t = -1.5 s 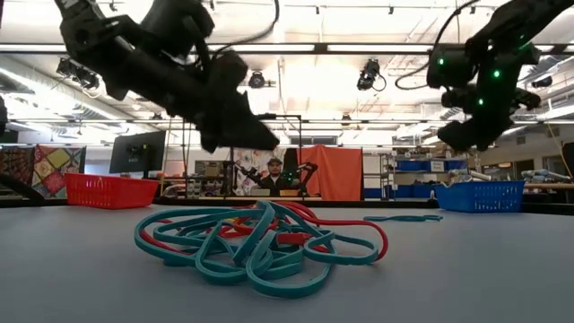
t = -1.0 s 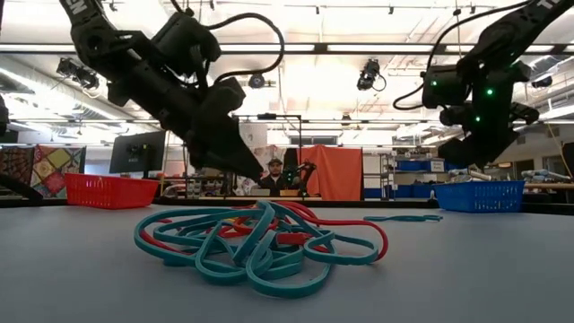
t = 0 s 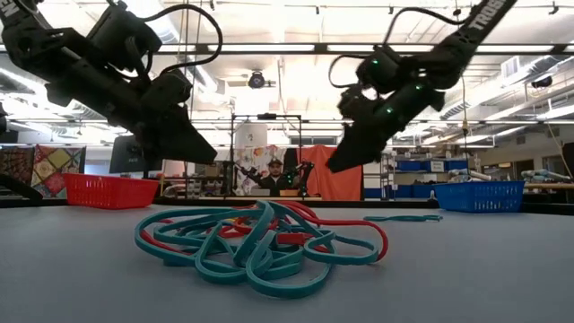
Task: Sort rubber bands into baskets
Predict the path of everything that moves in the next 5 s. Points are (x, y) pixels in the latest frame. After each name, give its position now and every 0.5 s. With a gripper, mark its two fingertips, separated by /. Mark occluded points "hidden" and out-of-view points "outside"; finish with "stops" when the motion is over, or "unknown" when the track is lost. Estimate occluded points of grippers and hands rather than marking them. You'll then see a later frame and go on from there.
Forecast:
yellow rubber band: (237, 222) (237, 222) (237, 222) (251, 218) (322, 198) (394, 179) (425, 160) hidden hidden hidden hidden
robot's left gripper: (212, 162)/(215, 156) (217, 153)/(220, 148) (217, 154)/(220, 148) (215, 155)/(219, 150) (216, 154)/(220, 149) (226, 132)/(230, 127) (220, 144)/(225, 138) (216, 151)/(220, 145) (211, 163)/(216, 156) (213, 167)/(220, 162) (257, 180)/(263, 176)
robot's right gripper: (323, 164)/(327, 170) (311, 173)/(307, 178) (285, 213)/(279, 213) (294, 235)/(293, 234) (311, 176)/(311, 176) (384, 115)/(384, 115) (442, 99)/(442, 99) (465, 133)/(465, 132) (465, 155)/(473, 150) (399, 145)/(407, 148) (380, 152)/(386, 153)

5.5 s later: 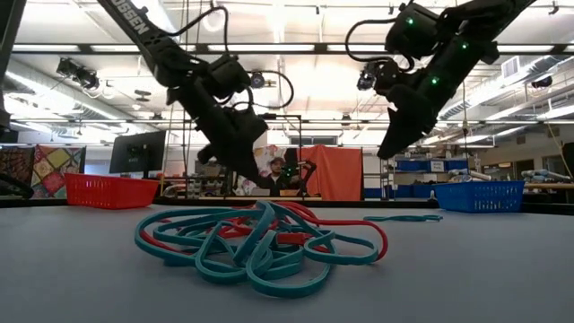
yellow rubber band: hidden hidden hidden hidden hidden (253, 191) (246, 189) (244, 197) (243, 203) hidden hidden
red rubber band: (249, 209) (249, 209) (249, 209) (249, 209) (249, 206) (243, 200) (239, 196) hidden hidden hidden hidden
robot's left gripper: (251, 179)/(256, 178) (254, 202)/(260, 200) (249, 201)/(255, 200) (255, 213)/(262, 212) (259, 209)/(260, 209) (270, 145)/(270, 145) (268, 156)/(268, 156) (269, 166)/(269, 166) (237, 191)/(241, 191) (241, 187)/(247, 186) (252, 173)/(257, 169)
robot's right gripper: (379, 158)/(383, 159) (386, 168)/(390, 169) (386, 168)/(390, 169) (387, 167)/(390, 169) (390, 169)/(393, 170) (393, 160)/(392, 166) (393, 159)/(393, 165) (395, 170)/(398, 171) (348, 156)/(353, 158) (301, 182)/(306, 182) (300, 199)/(304, 198)

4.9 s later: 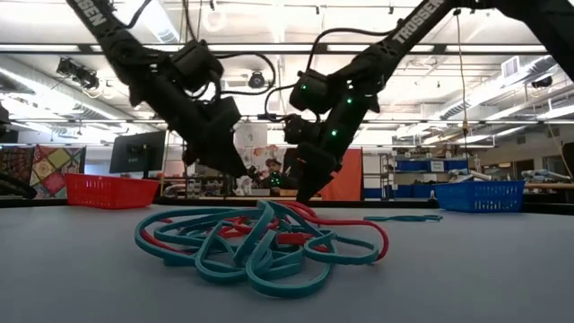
yellow rubber band: hidden hidden hidden (283, 189) (289, 183) (293, 178) (318, 174) (376, 165) (435, 156) (462, 164) (464, 175)
robot's left gripper: (242, 176)/(247, 173) (270, 186)/(275, 183) (270, 213)/(276, 212) (282, 187)/(282, 186) (318, 145)/(318, 145) (321, 144)/(321, 143) (320, 141)/(321, 139) (295, 141)/(299, 136) (270, 176)/(274, 172) stops
robot's right gripper: (296, 201)/(300, 200) (325, 192)/(327, 191) (347, 198)/(348, 197) (351, 194)/(354, 193) (317, 166)/(322, 168) (311, 154)/(314, 154) (328, 156)/(328, 156) (387, 107)/(387, 107) (459, 119)/(459, 119) (472, 157)/(474, 156) (467, 162)/(481, 155)

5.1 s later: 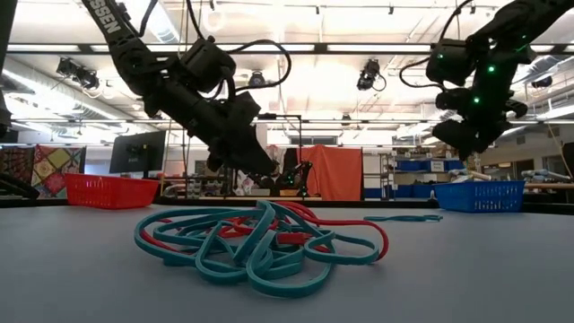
yellow rubber band: hidden hidden hidden hidden hidden hidden (299, 190) (321, 169) (342, 149) (365, 141) (391, 151)
red rubber band: hidden hidden hidden hidden hidden hidden (290, 203) (299, 207) (307, 211) (312, 213) (312, 213)
robot's left gripper: (269, 174)/(274, 170) (266, 195)/(272, 192) (280, 179)/(285, 176) (290, 198)/(295, 198) (288, 210)/(293, 211) (293, 213)/(293, 213) (323, 165)/(323, 165) (351, 127)/(351, 127) (366, 100)/(366, 100) (375, 83)/(375, 83) (362, 110)/(364, 104)
robot's right gripper: (462, 160)/(479, 152) (462, 164)/(484, 155) (404, 144)/(418, 149) (401, 139)/(411, 146) (400, 138)/(409, 144) (398, 135)/(406, 141) (388, 135)/(394, 141) (381, 114)/(380, 122) (378, 103)/(376, 110) (378, 104)/(377, 108) (388, 130)/(388, 130)

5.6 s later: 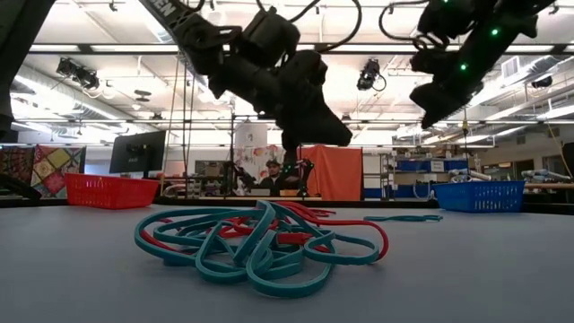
yellow rubber band: (422, 164) (441, 155) (447, 164) (447, 176) (447, 175) (446, 181) (446, 180) (448, 179) (449, 179) hidden hidden
robot's left gripper: (347, 143)/(350, 137) (332, 165)/(334, 160) (327, 169)/(329, 162) (298, 143)/(301, 138) (288, 141)/(291, 137) (276, 153)/(279, 149) (264, 163)/(267, 160) (239, 189)/(242, 187) (242, 187)/(245, 184) (247, 183)/(250, 180) (248, 179)/(250, 176)
robot's right gripper: (425, 128)/(425, 128) (458, 130)/(459, 130) (475, 143)/(475, 142) (482, 157)/(483, 156) (482, 147)/(483, 147) (476, 165)/(478, 163) (474, 162)/(483, 147) (468, 154)/(481, 137) (478, 152)/(488, 135) (477, 139)/(486, 125) (474, 164)/(479, 159)

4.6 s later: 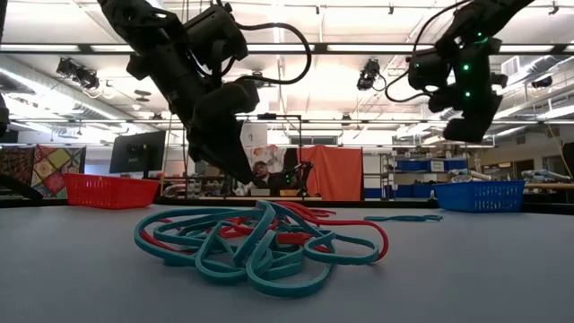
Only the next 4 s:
red rubber band: (224, 223) (224, 223) (224, 223) (224, 223) (224, 223) (224, 223) (224, 223) (118, 133) hidden
robot's left gripper: (248, 183)/(251, 180) (247, 177)/(249, 174) (231, 193)/(231, 191) (211, 208)/(209, 208) (215, 205)/(212, 206) (216, 234)/(214, 236) (213, 222)/(213, 222) (134, 130)/(134, 130) outside
robot's right gripper: (479, 144)/(486, 131) (475, 164)/(480, 157) (431, 159)/(438, 158) (393, 142)/(398, 145) (392, 160)/(396, 161) (399, 178)/(400, 177) (385, 165)/(388, 164) (376, 155)/(378, 155) (387, 155)/(385, 155)

